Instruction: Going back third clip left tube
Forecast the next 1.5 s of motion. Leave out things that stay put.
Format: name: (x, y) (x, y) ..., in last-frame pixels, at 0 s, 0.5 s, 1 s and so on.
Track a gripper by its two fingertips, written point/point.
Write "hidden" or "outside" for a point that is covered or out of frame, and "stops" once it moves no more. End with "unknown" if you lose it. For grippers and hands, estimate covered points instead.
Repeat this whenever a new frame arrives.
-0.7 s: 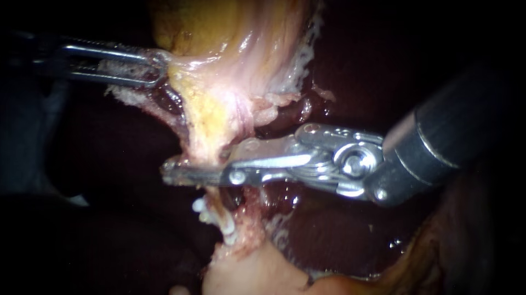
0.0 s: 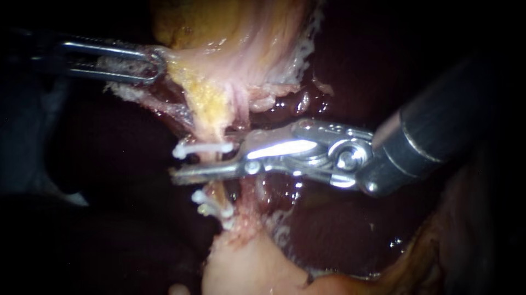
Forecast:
left gripper: (166, 57)/(161, 70) (164, 57)/(159, 70) (164, 57)/(159, 69) (186, 60)/(181, 73)
right gripper: (178, 144)/(172, 176) (249, 131)/(251, 179) (308, 141)/(310, 194) (321, 144)/(323, 199)

